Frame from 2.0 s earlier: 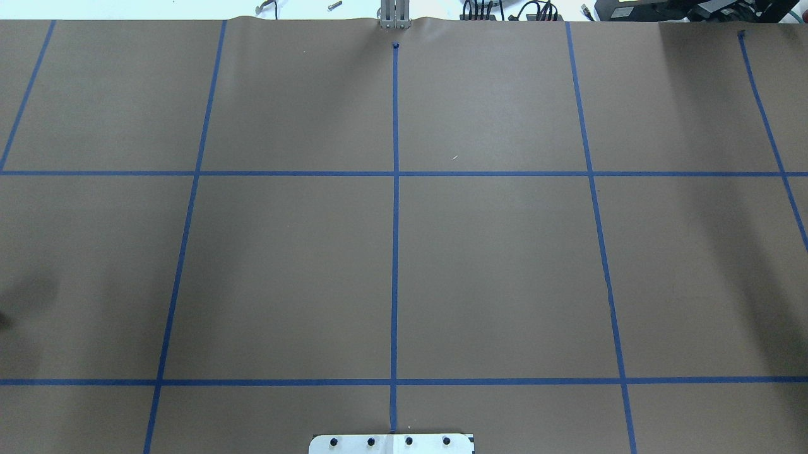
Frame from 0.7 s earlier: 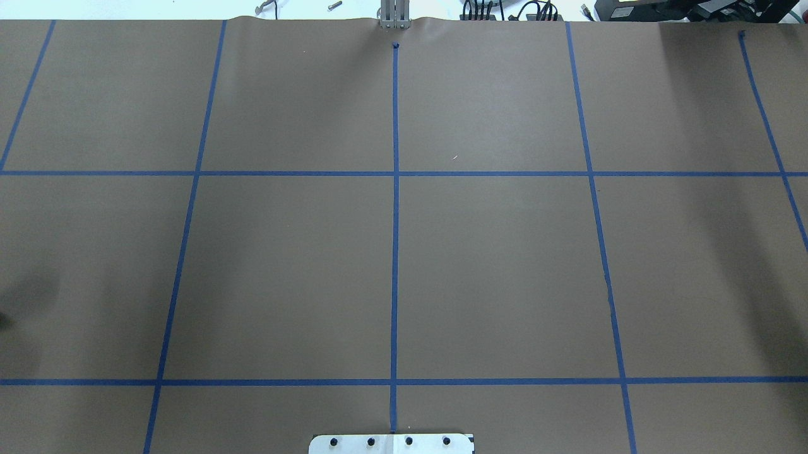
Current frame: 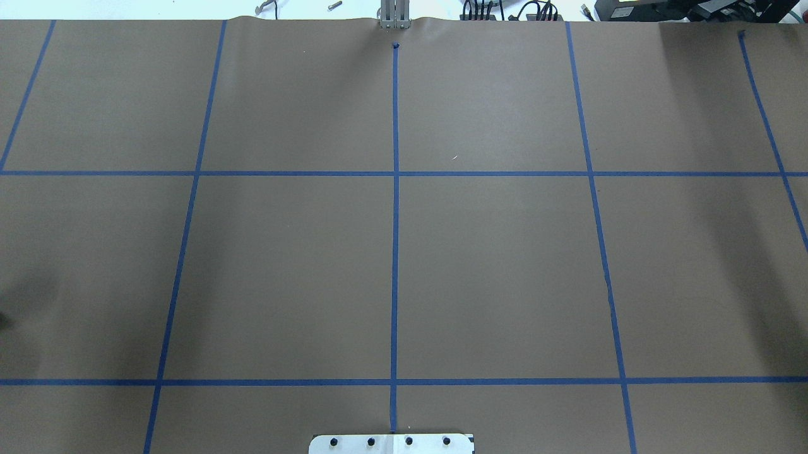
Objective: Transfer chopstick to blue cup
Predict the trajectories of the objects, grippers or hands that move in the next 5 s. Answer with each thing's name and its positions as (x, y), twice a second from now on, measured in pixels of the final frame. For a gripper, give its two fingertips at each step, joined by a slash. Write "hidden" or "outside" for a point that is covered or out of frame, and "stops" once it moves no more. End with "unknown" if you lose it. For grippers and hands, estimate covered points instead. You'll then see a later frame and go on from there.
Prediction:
blue cup: hidden hidden hidden hidden hidden (4, 300) (75, 248) (216, 197) (325, 189) (391, 197) (394, 206)
robot's left gripper: outside outside outside outside outside outside (25, 238)/(26, 238) (180, 200)/(182, 200) (305, 193)/(307, 192) (365, 198)/(367, 198) (373, 210)/(375, 209)

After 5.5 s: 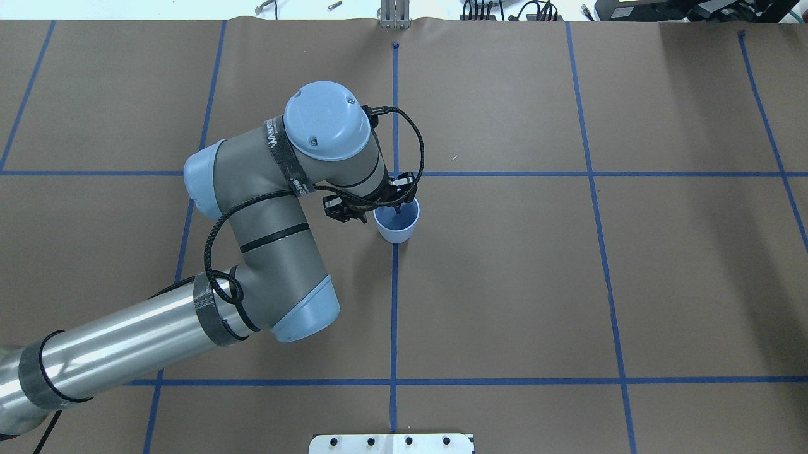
robot's left gripper: (368, 215)/(391, 209) (347, 218)/(398, 202) (343, 219)/(393, 204) (340, 221)/(390, 206) (340, 223)/(390, 206) (339, 223)/(389, 206) (341, 225)/(390, 207) (316, 221)/(366, 206) (237, 192)/(290, 183) (174, 179)/(228, 177) (160, 179)/(214, 177)
robot's right gripper: outside outside outside outside outside outside outside outside (768, 98)/(774, 98) (563, 127)/(569, 129) (480, 123)/(486, 125)

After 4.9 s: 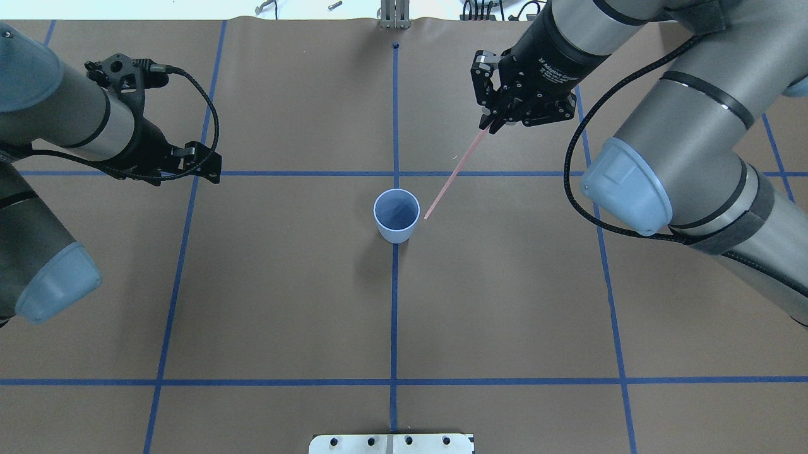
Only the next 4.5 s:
pink chopstick: (456, 173) (444, 169) (432, 170) (417, 179) (405, 182) stops
robot's left gripper: (160, 179)/(214, 177) (160, 179)/(214, 177) (159, 179)/(214, 177) (160, 180)/(215, 177) (158, 180)/(212, 178) (109, 180)/(165, 181) outside/(28, 180) outside stops
robot's right gripper: (484, 124)/(489, 126) (468, 118)/(474, 120) (452, 124)/(458, 127) (431, 142)/(452, 150) (496, 112)/(549, 133) (676, 138)/(728, 140) outside outside stops

